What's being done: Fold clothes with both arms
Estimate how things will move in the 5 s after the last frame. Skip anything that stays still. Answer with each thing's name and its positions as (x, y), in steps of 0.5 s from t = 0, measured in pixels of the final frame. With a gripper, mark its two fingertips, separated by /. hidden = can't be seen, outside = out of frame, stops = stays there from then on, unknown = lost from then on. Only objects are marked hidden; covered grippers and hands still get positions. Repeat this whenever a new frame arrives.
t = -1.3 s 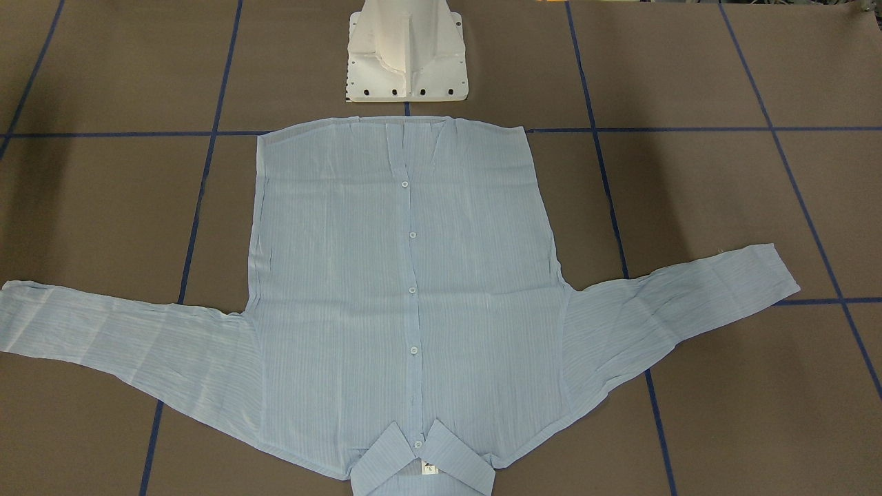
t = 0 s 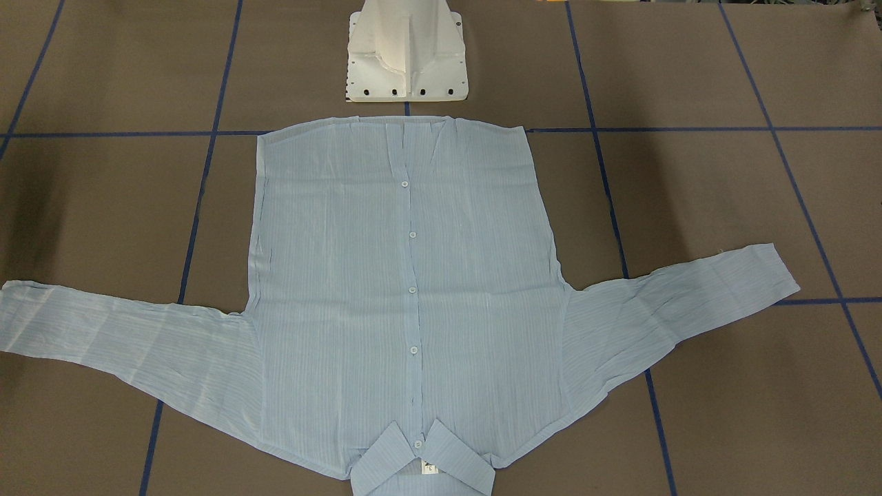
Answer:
light blue button-up shirt: (401, 309) (401, 309) (401, 309) (401, 309) (401, 309) (401, 309) (403, 309) (414, 307) (427, 306) (437, 304) (437, 304)
robot's right gripper: outside outside outside outside outside outside (1, 332)/(0, 332) (156, 307)/(156, 307) (358, 294)/(358, 294) (490, 291)/(490, 291) (513, 295)/(502, 294)

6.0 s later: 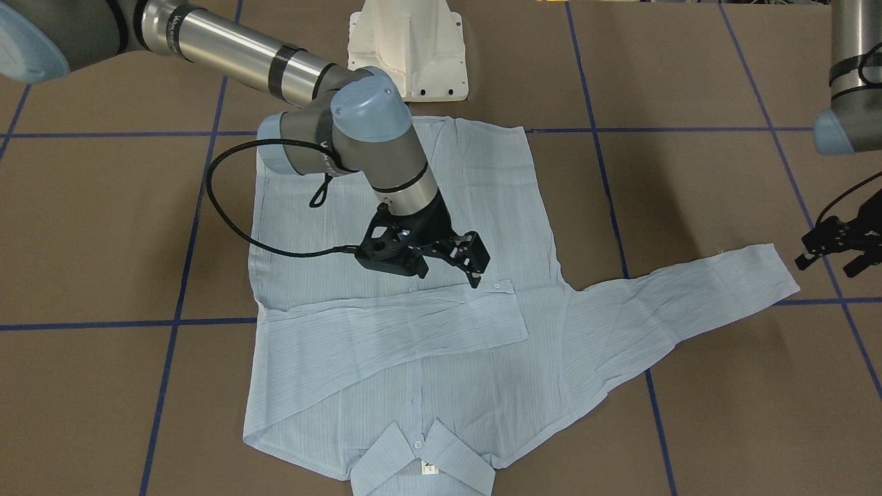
light blue button-up shirt: (437, 304) (437, 304) (437, 304) (437, 304) (436, 304) (436, 304) (428, 304) (417, 304) (409, 303) stops
robot's left gripper: (845, 274)/(800, 266) (796, 261)/(757, 256) (793, 250)/(758, 247) (779, 250)/(751, 248) (764, 250)/(760, 250) (749, 253)/(748, 253) (669, 289)/(668, 289) (456, 298)/(455, 298) (328, 281)/(327, 281) (328, 267)/(293, 267) (405, 228)/(359, 223)
robot's right gripper: (477, 284)/(429, 276) (444, 285)/(398, 276) (438, 285)/(393, 276) (438, 283)/(393, 275) (439, 284)/(394, 275) (436, 283)/(390, 275) (339, 290)/(294, 283) (191, 303)/(141, 303) (148, 301)/(96, 302) (155, 295)/(104, 295) (230, 239)/(190, 235)

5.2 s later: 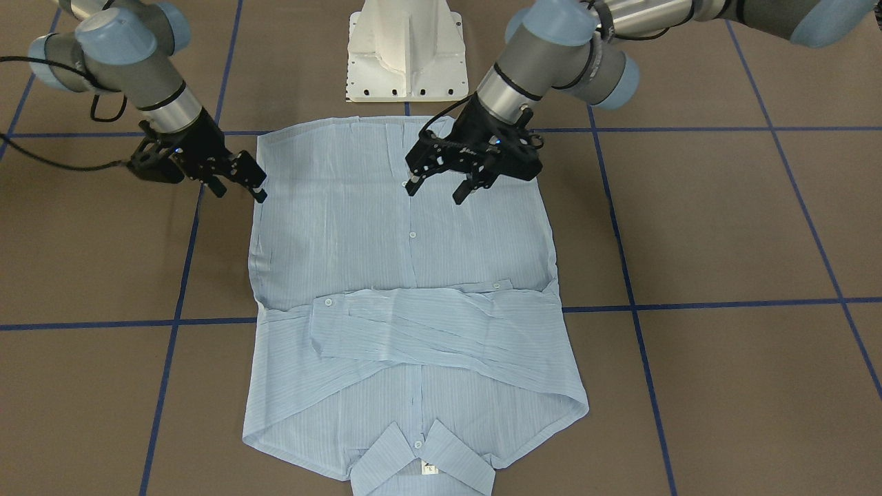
robot's left gripper: (453, 203)/(410, 194) (485, 191)/(443, 182) (494, 196)/(452, 188) (495, 197)/(453, 188) (497, 198)/(455, 190) (514, 185)/(472, 180) (541, 143)/(505, 146) (544, 128)/(511, 135) (539, 127)/(510, 133) (523, 134)/(515, 136) (517, 123)/(516, 123)
robot's right gripper: (263, 200)/(226, 195) (287, 155)/(255, 145) (282, 156)/(254, 144) (281, 151)/(255, 140) (272, 148)/(261, 144) (268, 135)/(268, 135) (273, 116)/(272, 116) (267, 113)/(267, 113) stops

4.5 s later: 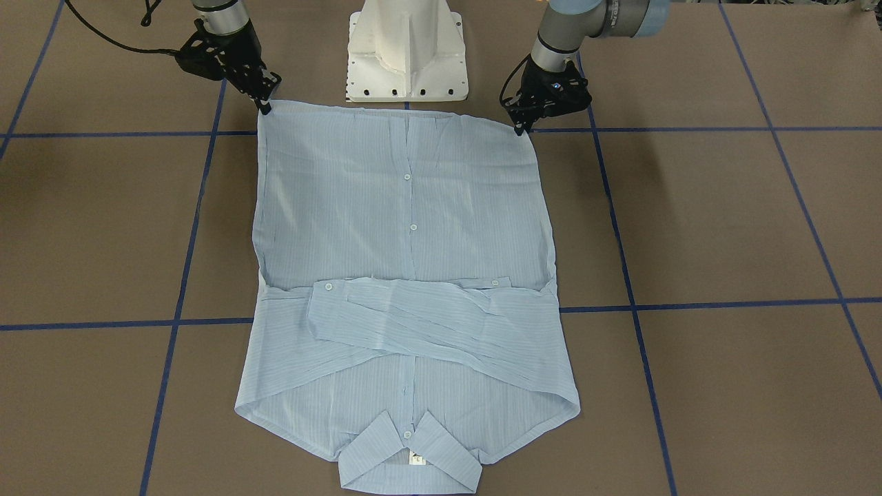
light blue button-up shirt: (407, 296) (405, 294) (404, 286) (404, 284) (404, 308) (404, 332) (407, 348) stops
robot's left gripper: (523, 134)/(516, 136) (516, 121)/(516, 121) (513, 90)/(512, 90) (527, 120)/(527, 120) (541, 180)/(541, 180) (559, 242)/(559, 242) (567, 318)/(567, 318) (565, 351)/(565, 351) (576, 365)/(576, 365) (578, 373)/(578, 373) (583, 376)/(583, 376)
robot's right gripper: (267, 113)/(267, 113) (267, 111)/(267, 111) (258, 100)/(258, 100) (247, 125)/(246, 125) (245, 175)/(245, 175) (234, 237)/(234, 236) (233, 322)/(232, 321) (241, 365)/(241, 365) (229, 392)/(229, 391) stops

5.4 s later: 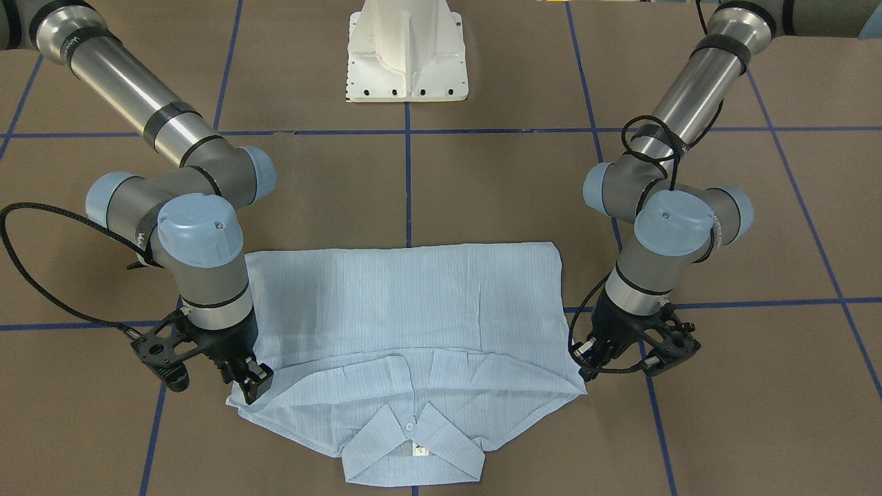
light blue button-up shirt: (407, 351) (407, 351) (407, 351) (407, 351) (407, 351) (406, 345) (404, 330) (379, 282) (346, 223) (329, 193) (329, 193)
robot's left gripper: (587, 377)/(586, 378) (597, 379)/(584, 386) (611, 387)/(597, 393) (625, 394)/(612, 400) (634, 395)/(621, 402) (643, 392)/(630, 398) (642, 390)/(630, 396) (615, 366)/(603, 370) (550, 253)/(539, 255) (506, 197)/(492, 201) (493, 179)/(475, 187)
robot's right gripper: (251, 398)/(232, 380) (252, 330)/(228, 314) (267, 284)/(240, 268) (262, 273)/(238, 258) (253, 267)/(236, 257) (253, 260)/(253, 260) (269, 218)/(269, 218) (269, 118)/(269, 118) (266, 45)/(265, 45) (284, 37)/(254, 26) (286, 96)/(250, 79)

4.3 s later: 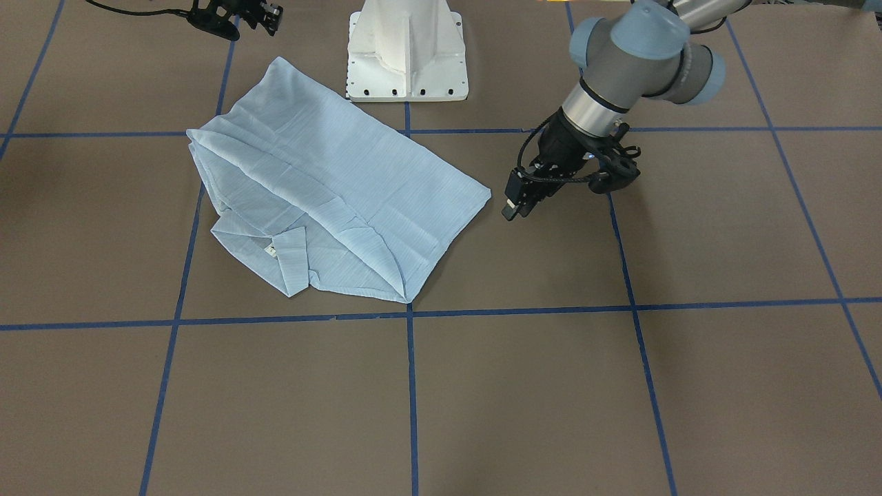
light blue button-up shirt: (329, 193) (329, 193) (329, 193) (329, 193) (329, 193) (347, 209) (385, 244) (424, 279) stops
robot's left gripper: (519, 216)/(507, 219) (499, 188)/(483, 194) (488, 176)/(469, 184) (485, 177)/(467, 185) (482, 181)/(465, 188) (477, 191)/(471, 194) (511, 247)/(511, 247) (539, 379)/(539, 379) (554, 377)/(536, 382) (584, 325)/(568, 326) (601, 314)/(585, 316)
robot's right gripper: (274, 33)/(258, 27) (288, 63)/(252, 48) (287, 127)/(253, 110) (297, 168)/(261, 152) (295, 173)/(259, 157) (294, 174)/(257, 159) (293, 176)/(256, 160) (293, 177)/(256, 162) (324, 182)/(286, 169) (378, 162)/(335, 158) (394, 149)/(351, 159)

